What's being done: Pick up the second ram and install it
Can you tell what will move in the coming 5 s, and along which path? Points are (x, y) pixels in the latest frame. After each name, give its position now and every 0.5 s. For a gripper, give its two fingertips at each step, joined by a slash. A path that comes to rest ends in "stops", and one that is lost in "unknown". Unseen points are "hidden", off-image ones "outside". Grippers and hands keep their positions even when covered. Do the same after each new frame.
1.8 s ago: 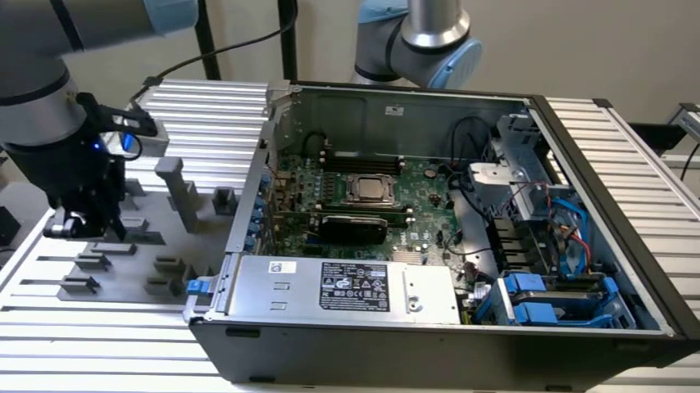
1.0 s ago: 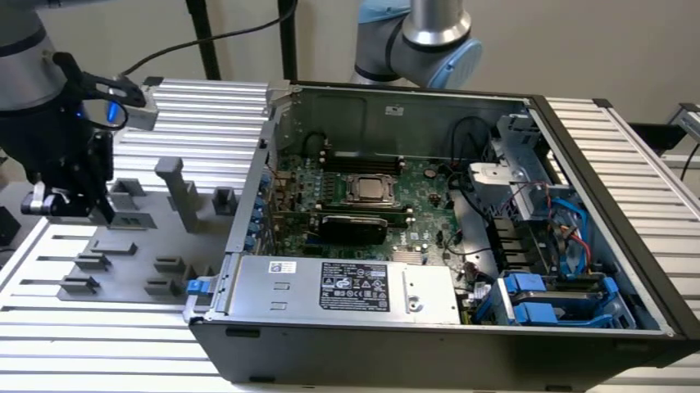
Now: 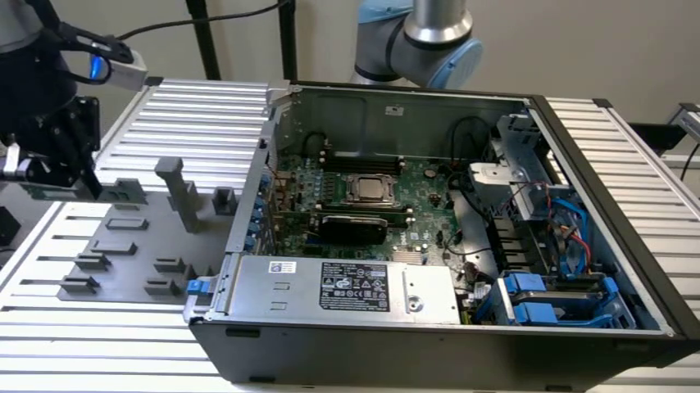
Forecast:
green RAM stick: (84, 193) (90, 179) (101, 167) (119, 160) (138, 154) (160, 150) (183, 147) (205, 147) (228, 147) (250, 147) (270, 146)
gripper: (92, 191)/(90, 193) (98, 177)/(97, 179) (112, 164)/(110, 166) (131, 158)/(130, 160) (151, 152)/(150, 155) (173, 148)/(172, 151) (195, 147)/(194, 149) (218, 147)/(217, 149) (240, 147)/(240, 149) (262, 147)/(262, 149) (284, 147)/(284, 150)

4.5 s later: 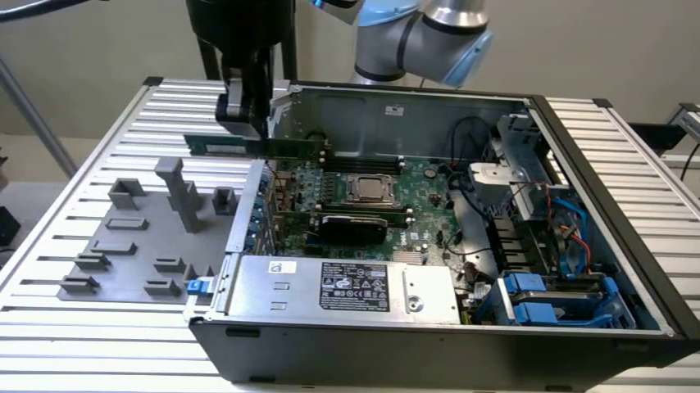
green RAM stick: (250, 147) (270, 146) (290, 145) (310, 144) (330, 142) (341, 140) (347, 136) (352, 132) (358, 130) (365, 132) (372, 138)
gripper: (262, 147)/(262, 149) (284, 147)/(284, 150) (306, 147)/(306, 149) (327, 145)/(327, 147) (342, 142)/(342, 144) (349, 137)/(349, 139) (355, 133)/(355, 135) (359, 131)/(359, 133) (364, 130)/(364, 132) (371, 134)/(371, 136) (379, 139)/(379, 141)

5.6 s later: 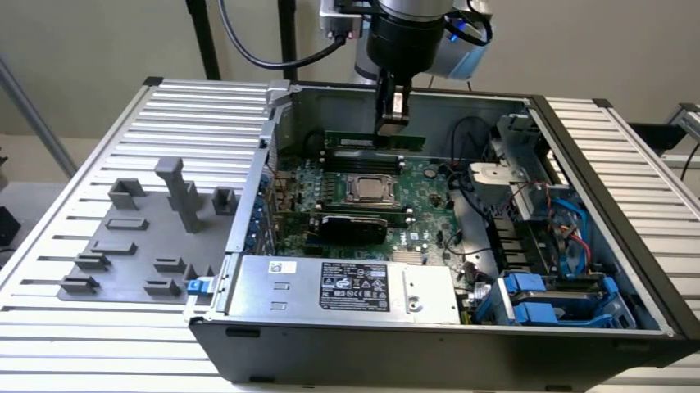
green RAM stick: (375, 142) (375, 142) (375, 142) (375, 142) (375, 146) (374, 150) (373, 154) (372, 160) (370, 166) (369, 170) (368, 175)
gripper: (379, 142)/(379, 144) (379, 142)/(379, 144) (379, 142)/(379, 144) (379, 142)/(379, 144) (379, 146)/(379, 148) (378, 151)/(378, 153) (377, 156)/(377, 158) (376, 161)/(376, 163) (374, 166)/(375, 167) (373, 170)/(373, 172) (371, 175)/(371, 177)

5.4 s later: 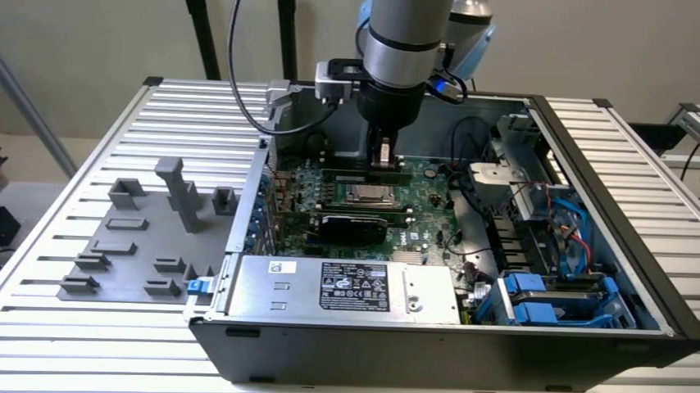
green RAM stick: (368, 179) (367, 183) (366, 187) (366, 191) (365, 195) (365, 199) stops
gripper: (371, 178)/(371, 180) (370, 183)/(370, 184) (370, 187)/(370, 189) (370, 191)/(370, 193) (369, 195)/(369, 197) (369, 199)/(369, 201) stops

